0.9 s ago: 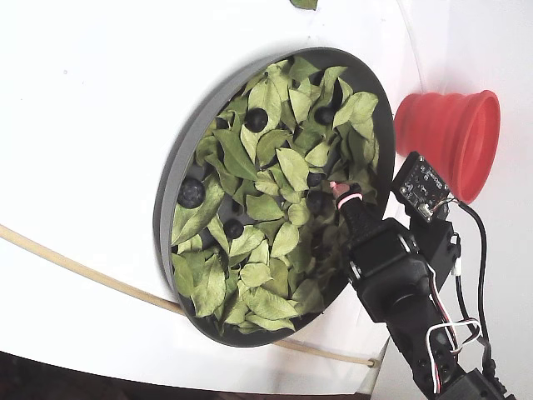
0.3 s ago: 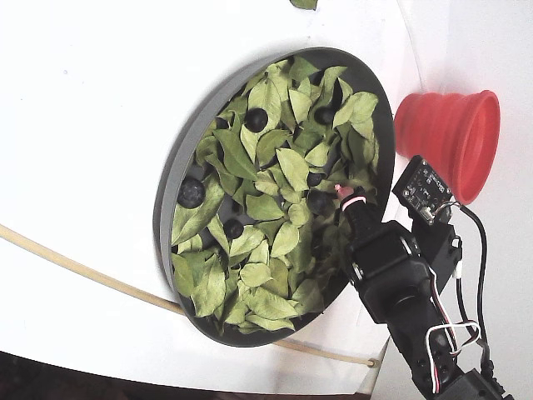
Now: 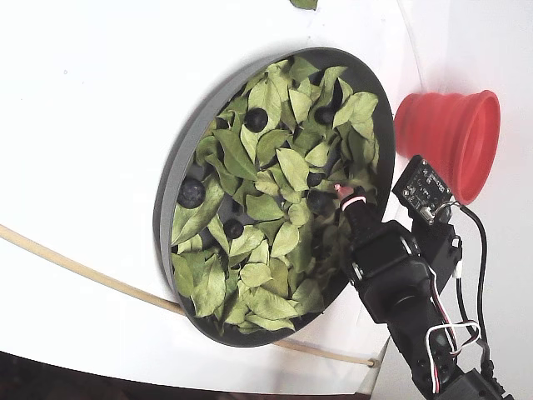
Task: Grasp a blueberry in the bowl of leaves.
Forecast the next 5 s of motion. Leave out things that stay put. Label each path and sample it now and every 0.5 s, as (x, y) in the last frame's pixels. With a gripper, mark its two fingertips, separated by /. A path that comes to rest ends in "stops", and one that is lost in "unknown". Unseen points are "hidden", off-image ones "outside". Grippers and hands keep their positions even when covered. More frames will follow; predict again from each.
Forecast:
pointed green leaf: (292, 168) (292, 168) (292, 168) (292, 168) (292, 168) (289, 167) (292, 158) stops
small light green leaf: (291, 193) (291, 193) (291, 193) (291, 193) (290, 193) (288, 191) (289, 180) (292, 178) (295, 176) (301, 178) (303, 179)
black gripper with pink tips: (337, 188)/(340, 191) (331, 193)/(335, 194) (323, 193)/(327, 193) (321, 192)/(326, 193) (310, 193)/(317, 191) (299, 194)/(309, 191) (302, 184)/(312, 184) (306, 181)/(315, 182) (309, 179)/(318, 180) (314, 184)/(322, 184) (314, 188)/(322, 188)

